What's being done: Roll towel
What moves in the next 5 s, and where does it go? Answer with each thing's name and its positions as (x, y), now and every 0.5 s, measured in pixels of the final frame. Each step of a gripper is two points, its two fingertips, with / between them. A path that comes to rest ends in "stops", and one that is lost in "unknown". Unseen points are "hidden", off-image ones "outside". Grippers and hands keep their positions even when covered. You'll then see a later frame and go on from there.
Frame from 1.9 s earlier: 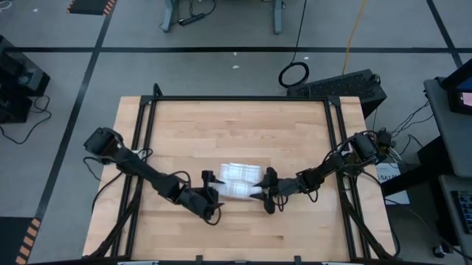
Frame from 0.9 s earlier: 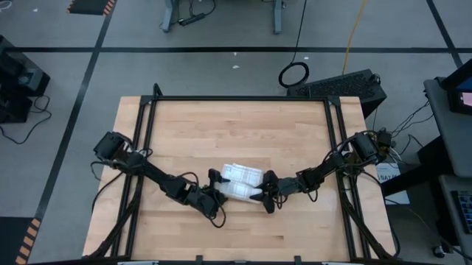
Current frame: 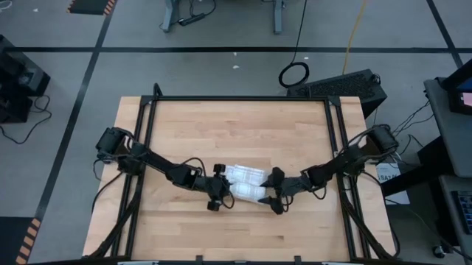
robot's left gripper: (231, 187)/(230, 194) (231, 187)/(230, 194) (230, 189)/(230, 196) (230, 189)/(230, 195) (230, 186)/(230, 195) (233, 173)/(233, 190) (237, 178)/(237, 195) (238, 177)/(238, 188) (237, 182)/(236, 186) stops
robot's right gripper: (258, 201)/(259, 188) (266, 203)/(267, 186) (258, 203)/(261, 183) (253, 198)/(255, 180) (252, 194)/(254, 185) (253, 193)/(255, 185) (253, 192)/(256, 186) (253, 194)/(256, 188) (252, 196)/(255, 187) (262, 199)/(265, 184) (267, 203)/(271, 183)

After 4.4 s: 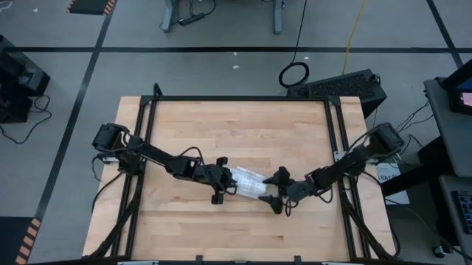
robot's left gripper: (237, 183)/(236, 185) (237, 181)/(237, 183) (236, 179)/(236, 182) (236, 179)/(236, 182) (236, 178)/(236, 181) (236, 171)/(235, 184) (234, 170)/(231, 188) (236, 168)/(234, 179) (236, 172)/(235, 178) (236, 176)/(234, 182) (236, 176)/(234, 182)
robot's right gripper: (257, 198)/(262, 183) (269, 204)/(272, 184) (258, 198)/(264, 179) (253, 194)/(258, 175) (252, 188)/(255, 179) (253, 186)/(256, 180) (253, 186)/(256, 181) (253, 186)/(256, 181) (254, 192)/(258, 180) (269, 202)/(272, 183) (262, 187)/(270, 172)

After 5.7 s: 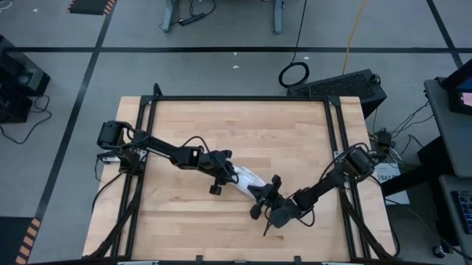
robot's left gripper: (236, 176)/(235, 182) (234, 172)/(232, 178) (236, 168)/(234, 174) (236, 167)/(234, 173) (236, 168)/(235, 174) (236, 168)/(235, 174) (236, 169)/(234, 174) (235, 169)/(234, 174) (236, 165)/(235, 171) (234, 169)/(232, 174) (234, 163)/(232, 169)
robot's right gripper: (248, 187)/(248, 186) (249, 187)/(249, 187) (249, 187)/(249, 187) (252, 195)/(253, 193) (260, 206)/(267, 190) (251, 191)/(260, 178) (253, 189)/(263, 176) (256, 183)/(257, 182) stops

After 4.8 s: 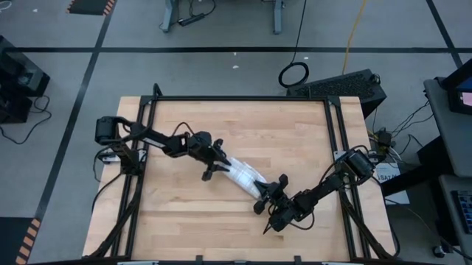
white plaid towel: (245, 177) (245, 177) (246, 178) (255, 177) (256, 181) stops
robot's left gripper: (231, 165)/(229, 170) (231, 158)/(230, 164) (231, 158)/(230, 163) (233, 154)/(232, 160) (239, 157)/(238, 164) (240, 156)/(239, 162) (237, 158)/(238, 164) (231, 168)/(232, 172) (232, 171)/(233, 175) (231, 175)/(233, 182) (230, 165)/(234, 175)
robot's right gripper: (257, 183)/(257, 183) (257, 183)/(257, 183) (257, 182)/(257, 182) (263, 177)/(263, 176) (264, 185)/(264, 185) (268, 187)/(272, 181) (282, 190)/(286, 182) (285, 185)/(288, 180) (284, 178)/(287, 175) (282, 181)/(287, 176) (278, 182)/(283, 176)

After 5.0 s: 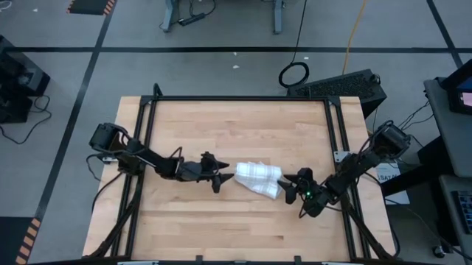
white plaid towel: (259, 180) (258, 182) (261, 183) (261, 183) (258, 186) (255, 190) (252, 193) stops
robot's left gripper: (230, 165)/(234, 175) (232, 159)/(236, 169) (241, 149)/(241, 158) (262, 148)/(261, 157) (259, 164)/(256, 172) (251, 179)/(248, 186) (243, 171)/(246, 180) (230, 201)/(235, 209) (229, 215)/(234, 222) (230, 211)/(234, 218) (231, 208)/(236, 216)
robot's right gripper: (278, 182)/(283, 176) (275, 192)/(279, 185) (281, 209)/(283, 200) (280, 207)/(281, 202) (277, 201)/(279, 197) (276, 191)/(278, 186) (284, 184)/(286, 179) (275, 186)/(277, 181) (272, 183)/(274, 173) (269, 183)/(268, 171) (265, 189)/(262, 176)

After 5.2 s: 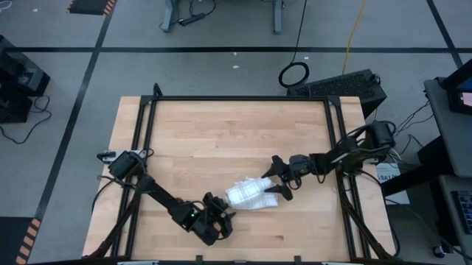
white plaid towel: (251, 194) (249, 192) (250, 191) (253, 196) (255, 203) (257, 204) (257, 204) (257, 205) (257, 211) (256, 212) (255, 205)
robot's left gripper: (232, 205)/(237, 212) (231, 197)/(236, 205) (211, 183)/(217, 191) (215, 181)/(220, 188) (221, 188)/(224, 196) (225, 193)/(232, 205) (238, 195)/(242, 207) (240, 200)/(240, 200) (239, 204)/(239, 204) stops
robot's right gripper: (264, 191)/(261, 179) (261, 187)/(260, 186) (261, 184)/(261, 183) (265, 192)/(265, 191) (268, 203)/(268, 203) (269, 201)/(269, 200) (269, 201)/(269, 200) (269, 204)/(270, 201) (281, 225)/(281, 212) (280, 226)/(281, 221) (278, 208)/(278, 207)

